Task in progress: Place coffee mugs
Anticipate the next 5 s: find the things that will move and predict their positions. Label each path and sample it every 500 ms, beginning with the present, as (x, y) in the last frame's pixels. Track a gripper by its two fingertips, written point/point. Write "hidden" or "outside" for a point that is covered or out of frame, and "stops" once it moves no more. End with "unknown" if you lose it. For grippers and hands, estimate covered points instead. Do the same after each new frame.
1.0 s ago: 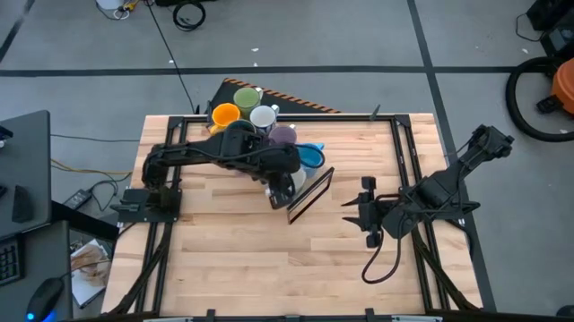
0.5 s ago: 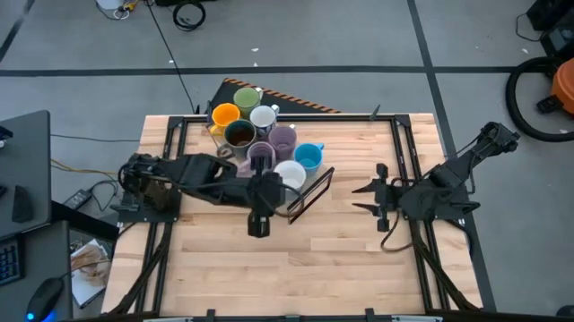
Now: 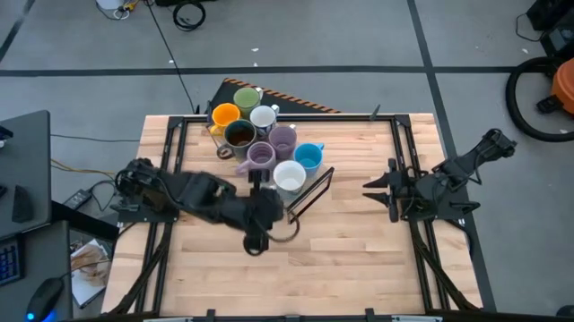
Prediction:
robot's left gripper: (283, 201)/(283, 212) (272, 213)/(272, 220) (250, 209)/(250, 212) (235, 198)/(235, 198) (228, 196)/(228, 196) (225, 208)/(225, 208) stops
robot's right gripper: (362, 193)/(363, 186) (364, 192)/(364, 187) (372, 172)/(372, 172) (373, 171)/(373, 170) (378, 167)/(378, 166) stops

